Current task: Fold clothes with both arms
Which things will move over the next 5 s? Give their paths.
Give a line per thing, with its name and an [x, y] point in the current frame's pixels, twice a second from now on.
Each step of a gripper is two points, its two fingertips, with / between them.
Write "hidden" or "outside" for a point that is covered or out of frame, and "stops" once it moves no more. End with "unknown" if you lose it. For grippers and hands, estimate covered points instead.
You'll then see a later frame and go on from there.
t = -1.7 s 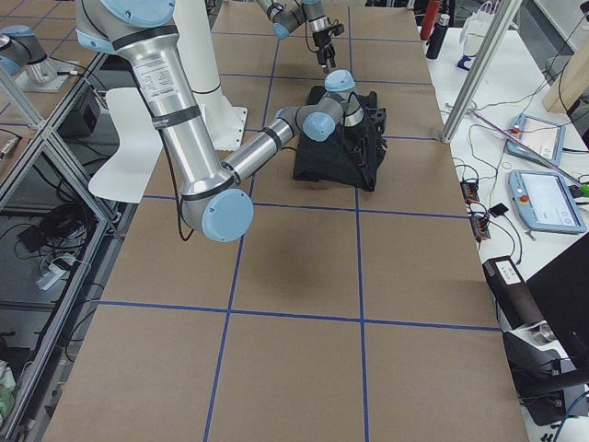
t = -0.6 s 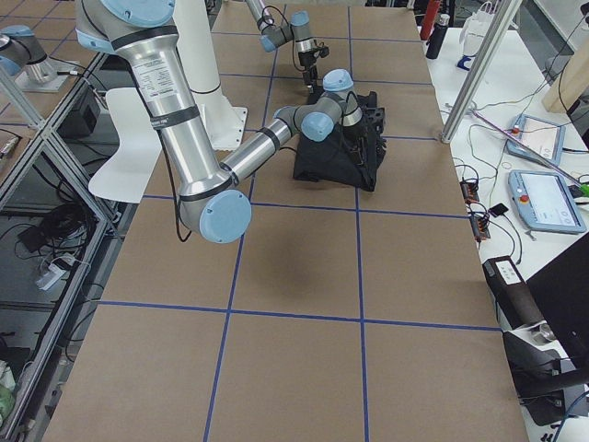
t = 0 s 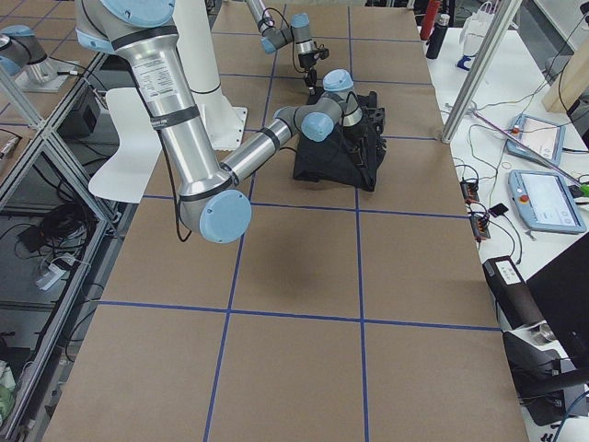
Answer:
black garment: [340, 138] [341, 137] [345, 132] [355, 116] [364, 101] stops
robot's left gripper: [314, 94]/[312, 96] [313, 93]/[313, 93] [339, 78]/[339, 78] [376, 67]/[376, 68] [388, 62]/[385, 66] [386, 47]/[378, 56] [383, 45]/[374, 53] stops
robot's right gripper: [366, 147]/[363, 166] [365, 147]/[363, 166] [365, 147]/[362, 166] [363, 145]/[361, 164] [359, 140]/[357, 159] [364, 128]/[360, 146] [367, 120]/[361, 137] [361, 122]/[355, 135] [357, 127]/[353, 138] stops

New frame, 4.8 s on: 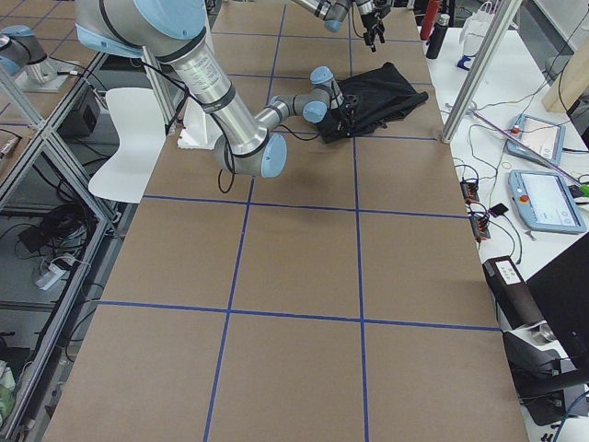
black garment: [364, 101] [363, 103] [361, 105] [357, 107] [346, 114] [340, 117] stops
robot's right gripper: [353, 129]/[350, 137] [353, 129]/[350, 136] [351, 130]/[351, 130] [335, 132]/[335, 132] [308, 134]/[308, 134] [303, 134]/[302, 134] [309, 130]/[307, 134] [313, 115]/[310, 130] [308, 114]/[311, 126] [299, 120]/[306, 132] [288, 126]/[295, 136]

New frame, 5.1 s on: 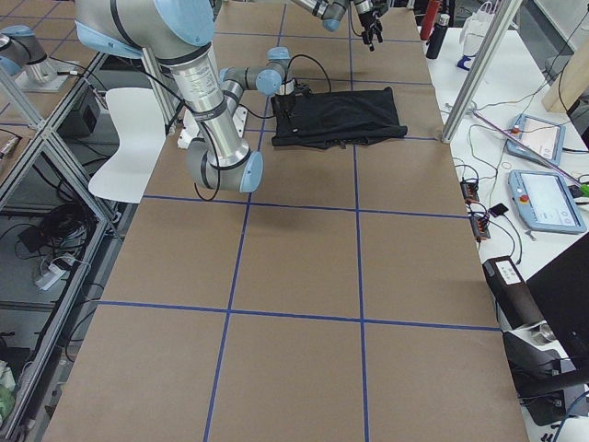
robot's right gripper: [287, 127]/[295, 136] [290, 134]/[296, 139] [292, 135]/[296, 139] [292, 133]/[296, 137] [293, 133]/[295, 136] [294, 134]/[294, 134] [291, 136]/[291, 136] [289, 146]/[289, 146] [288, 139]/[290, 144] [311, 124]/[316, 134] [323, 133]/[329, 142]

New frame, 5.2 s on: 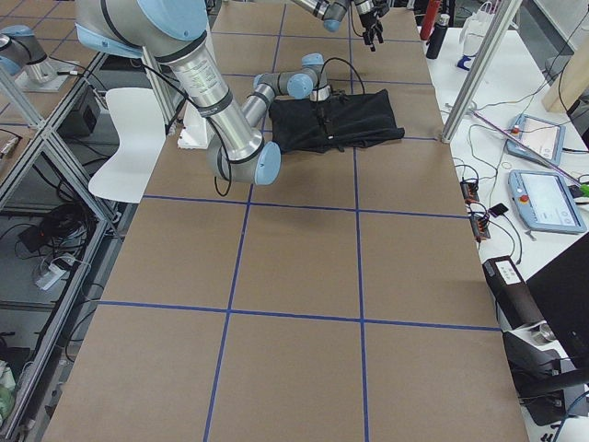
robot's right gripper: [324, 136]/[330, 143] [325, 136]/[331, 144] [326, 140]/[333, 147] [334, 151]/[341, 158] [338, 140]/[346, 148] [343, 125]/[350, 133] [346, 132]/[352, 139] [344, 133]/[349, 141] [345, 136]/[351, 143] [350, 138]/[356, 144] [359, 149]/[365, 156]

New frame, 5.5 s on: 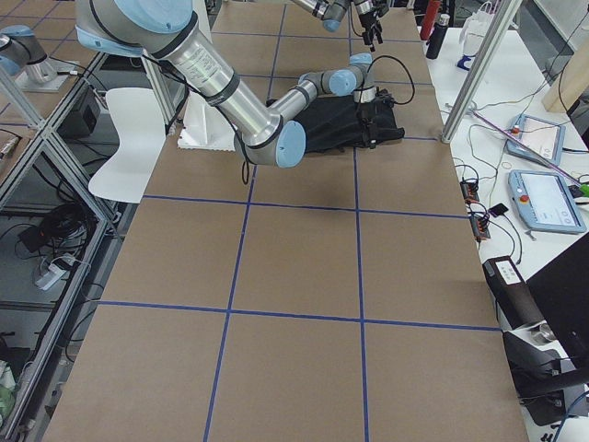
robot's left gripper: [380, 45]/[372, 53] [380, 45]/[373, 53] [379, 45]/[372, 53] [379, 45]/[372, 53] [379, 45]/[372, 53] [379, 45]/[372, 53] [376, 43]/[370, 49] [351, 57]/[344, 60] [314, 77]/[309, 78] [284, 90]/[283, 94] [280, 97]/[280, 103]
robot's right gripper: [365, 142]/[372, 149] [373, 127]/[378, 136] [372, 127]/[377, 135] [368, 132]/[372, 140] [379, 140]/[383, 147] [394, 149]/[400, 155] [387, 139]/[394, 149] [365, 138]/[371, 152] [340, 140]/[346, 156] [333, 141]/[338, 157] [332, 141]/[338, 157]

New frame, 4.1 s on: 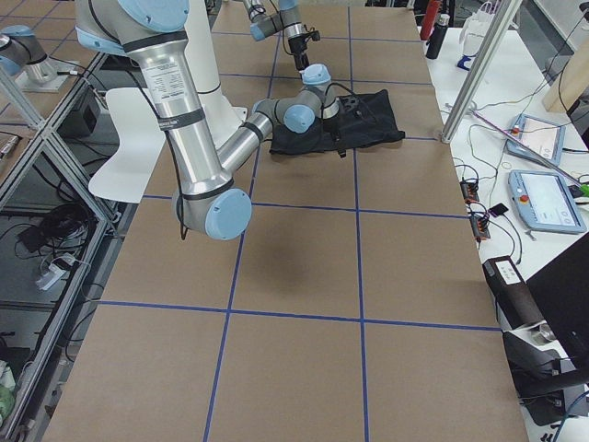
robot's left gripper: [306, 80]/[302, 82] [282, 92]/[281, 97] [280, 98]/[280, 103] [280, 100]/[280, 104] [278, 100]/[278, 104] stops
robot's right gripper: [337, 141]/[343, 156] [332, 141]/[338, 157] [332, 141]/[338, 157] [332, 141]/[338, 156] [331, 140]/[337, 156] [331, 141]/[337, 156] [331, 140]/[337, 156] [330, 140]/[336, 155] [320, 134]/[322, 151] [302, 124]/[296, 140] [292, 128]/[285, 143]

